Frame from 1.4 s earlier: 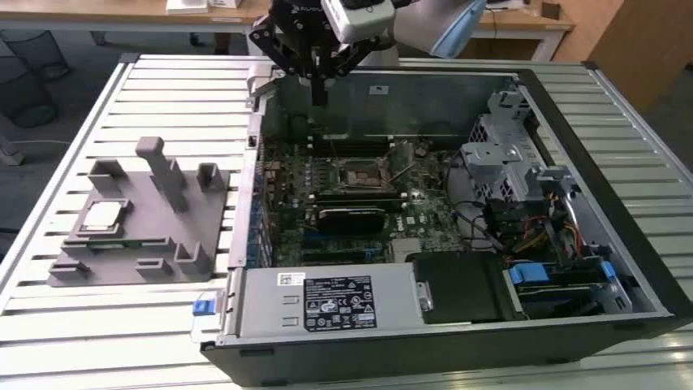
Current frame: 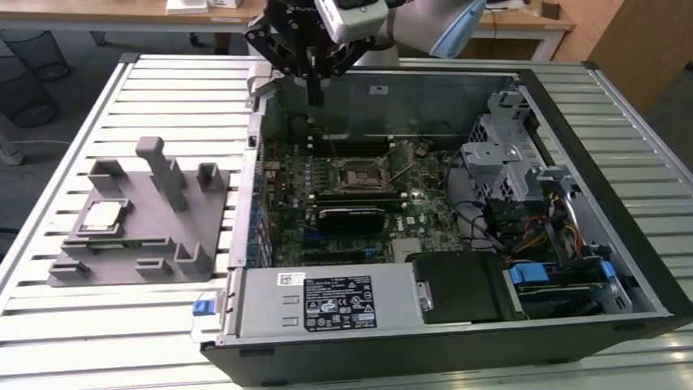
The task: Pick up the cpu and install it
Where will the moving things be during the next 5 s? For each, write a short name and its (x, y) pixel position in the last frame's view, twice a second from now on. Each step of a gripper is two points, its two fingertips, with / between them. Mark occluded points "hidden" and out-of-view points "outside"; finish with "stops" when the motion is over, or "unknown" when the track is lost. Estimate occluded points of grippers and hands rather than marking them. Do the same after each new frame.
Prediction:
gripper: (316, 120)/(316, 120) (314, 120)/(313, 120) (311, 121)/(310, 121) (308, 121)/(308, 121) (306, 121)/(306, 121) (304, 122)/(304, 122) (302, 122)/(302, 122) (300, 122)/(300, 122) (298, 123)/(298, 123) stops

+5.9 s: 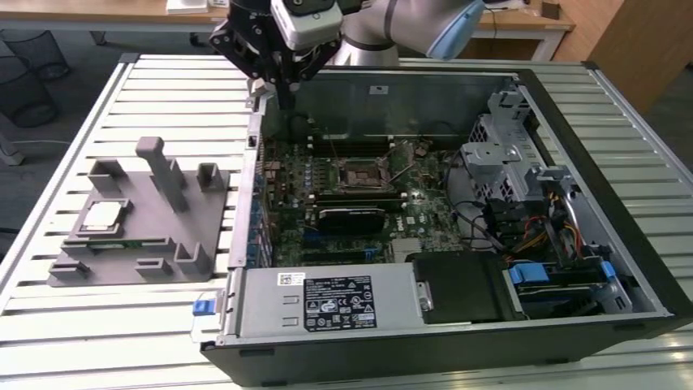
gripper: (289, 125)/(288, 125) (287, 125)/(286, 125) (284, 126)/(283, 126) (281, 126)/(280, 126) (277, 127)/(277, 127) (273, 128)/(272, 128) (270, 128)/(269, 128) (267, 129)/(267, 129) (265, 129)/(265, 129) (263, 130)/(262, 130) (260, 130)/(259, 130)

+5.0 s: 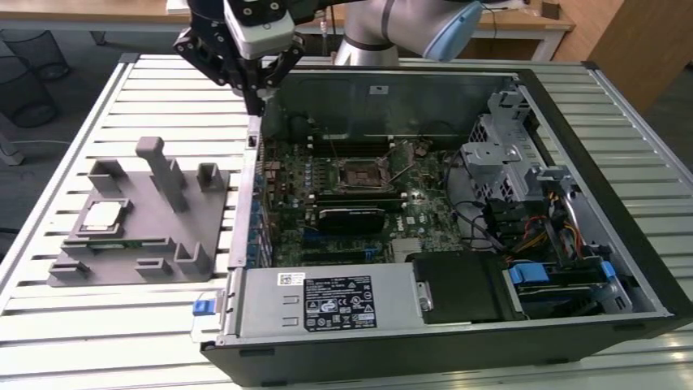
gripper: (260, 130)/(259, 130) (257, 131)/(257, 131) (255, 131)/(255, 131) (253, 131)/(253, 131) (250, 132)/(250, 132) (247, 132)/(246, 132) (244, 133)/(243, 133) (240, 133)/(240, 133) (232, 134)/(232, 134) (215, 134)/(214, 134) (196, 135)/(195, 135)

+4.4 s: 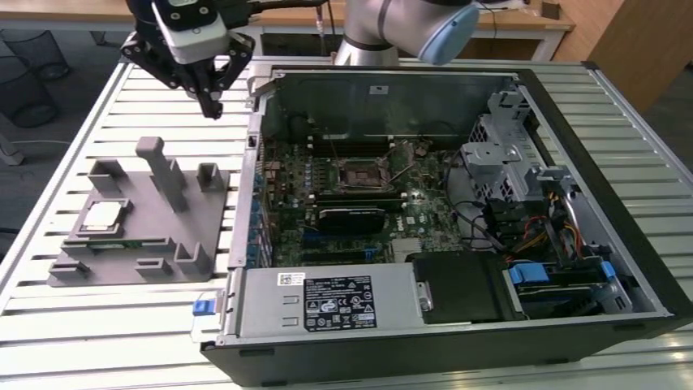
gripper: (218, 134)/(218, 134) (200, 135)/(199, 135) (181, 136)/(181, 136) (170, 138)/(169, 138) (157, 139)/(156, 139) (147, 140)/(146, 140) (137, 141)/(137, 141) (129, 142)/(129, 142) (122, 143)/(121, 143) (113, 145)/(112, 145) (102, 148)/(101, 148)

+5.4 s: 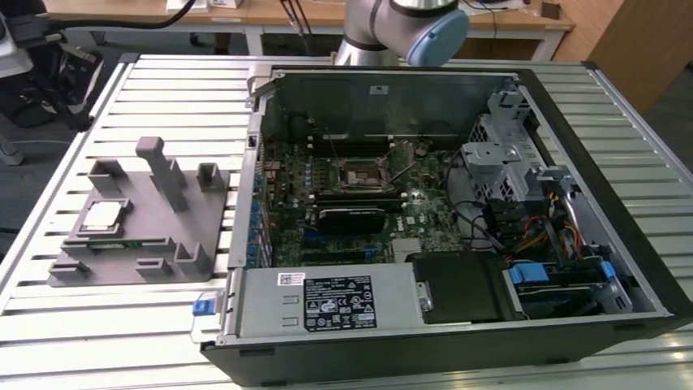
gripper: (92, 149)/(92, 149) (80, 150)/(79, 150) (69, 151)/(69, 151) (63, 152)/(62, 152) (60, 153)/(59, 153) (59, 155)/(58, 155) (60, 156)/(59, 156) (62, 158)/(61, 158) (63, 159)/(63, 159) (64, 161)/(63, 161) (71, 163)/(57, 163)

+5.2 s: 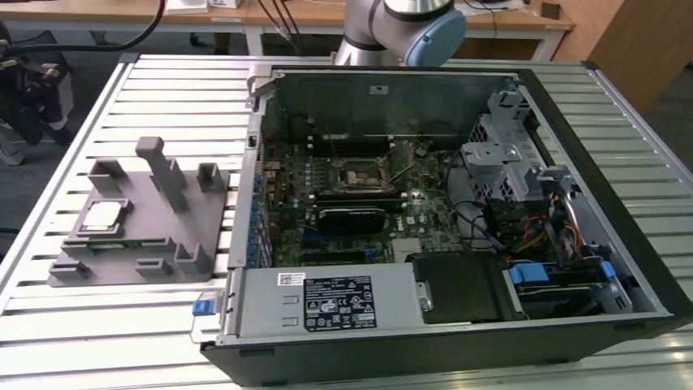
gripper: (76, 164)/(53, 164) (85, 168)/(47, 168) (90, 171)/(45, 173) (92, 176)/(47, 179) (93, 180)/(49, 182) (95, 183)/(51, 185) (96, 185)/(53, 187) (98, 186)/(55, 189) stops

